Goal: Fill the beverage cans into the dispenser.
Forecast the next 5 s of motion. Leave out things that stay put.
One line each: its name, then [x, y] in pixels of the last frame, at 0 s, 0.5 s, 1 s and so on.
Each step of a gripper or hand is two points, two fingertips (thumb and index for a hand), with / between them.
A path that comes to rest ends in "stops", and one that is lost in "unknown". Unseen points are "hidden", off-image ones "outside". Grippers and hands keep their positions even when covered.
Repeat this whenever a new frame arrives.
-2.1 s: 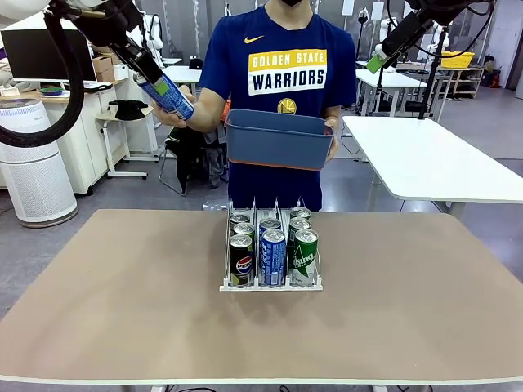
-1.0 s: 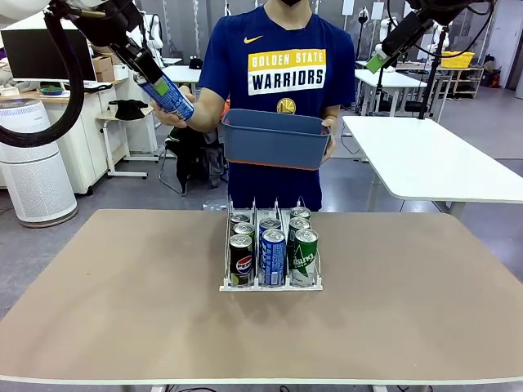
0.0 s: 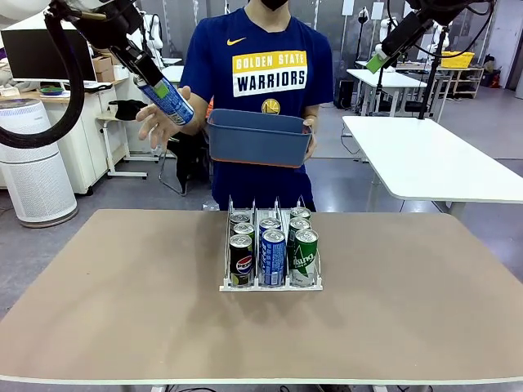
blue beverage can: [167, 100] [167, 101] [174, 108] [208, 128] [226, 149] [243, 185] [255, 212] [263, 227] [281, 247] [282, 255] [273, 256]
blue-grey plastic bin: [259, 138] [267, 137] [275, 134] [277, 132] [278, 131] stops
hand on the left: [186, 87]/[137, 118] [216, 107]/[197, 137] [234, 112]/[226, 141] [236, 110]/[228, 139] outside outside outside outside outside outside outside
hand on the right: [304, 123]/[311, 145] [312, 118]/[319, 142] [318, 114]/[326, 137] [320, 114]/[328, 137] stops
robot's left gripper: [165, 95]/[153, 85] [164, 97]/[152, 87] [168, 103]/[155, 94] [218, 123]/[199, 117] [225, 131]/[206, 125] [254, 178]/[229, 173] [268, 212]/[244, 204] [271, 215]/[246, 208] [295, 242]/[272, 236] [293, 251]/[270, 245] [282, 249]/[260, 244]

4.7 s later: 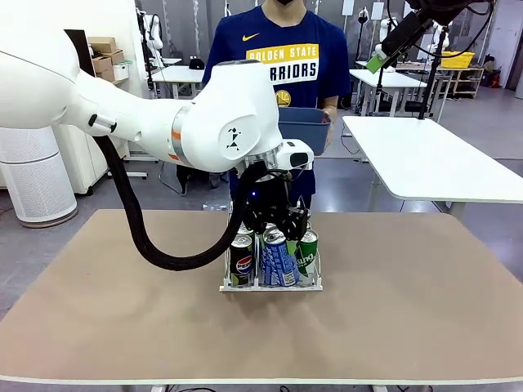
blue beverage can: [280, 257] [269, 256] [267, 249] [266, 243] [270, 247] [272, 249] [270, 254] stops
blue beverage can: [273, 257] [273, 252] [274, 247] stops
blue beverage can: [270, 244] hidden hidden hidden hidden hidden hidden hidden [270, 233] stops
robot's left gripper: [291, 252]/[269, 246] [279, 249]/[258, 244] [281, 243]/[259, 239] [275, 235]/[254, 232] [281, 239]/[261, 236] [283, 242]/[263, 239] [281, 247]/[257, 243] [289, 233]/[258, 228] [296, 226]/[262, 220] stops

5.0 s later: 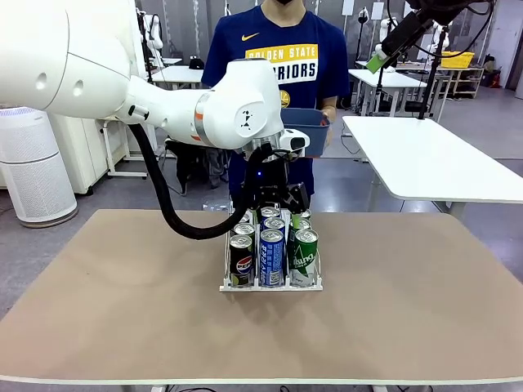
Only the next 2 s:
robot's left gripper: [295, 227]/[261, 221] [268, 195]/[236, 190] [203, 105]/[184, 103] [178, 59]/[163, 61] [177, 60]/[163, 60]

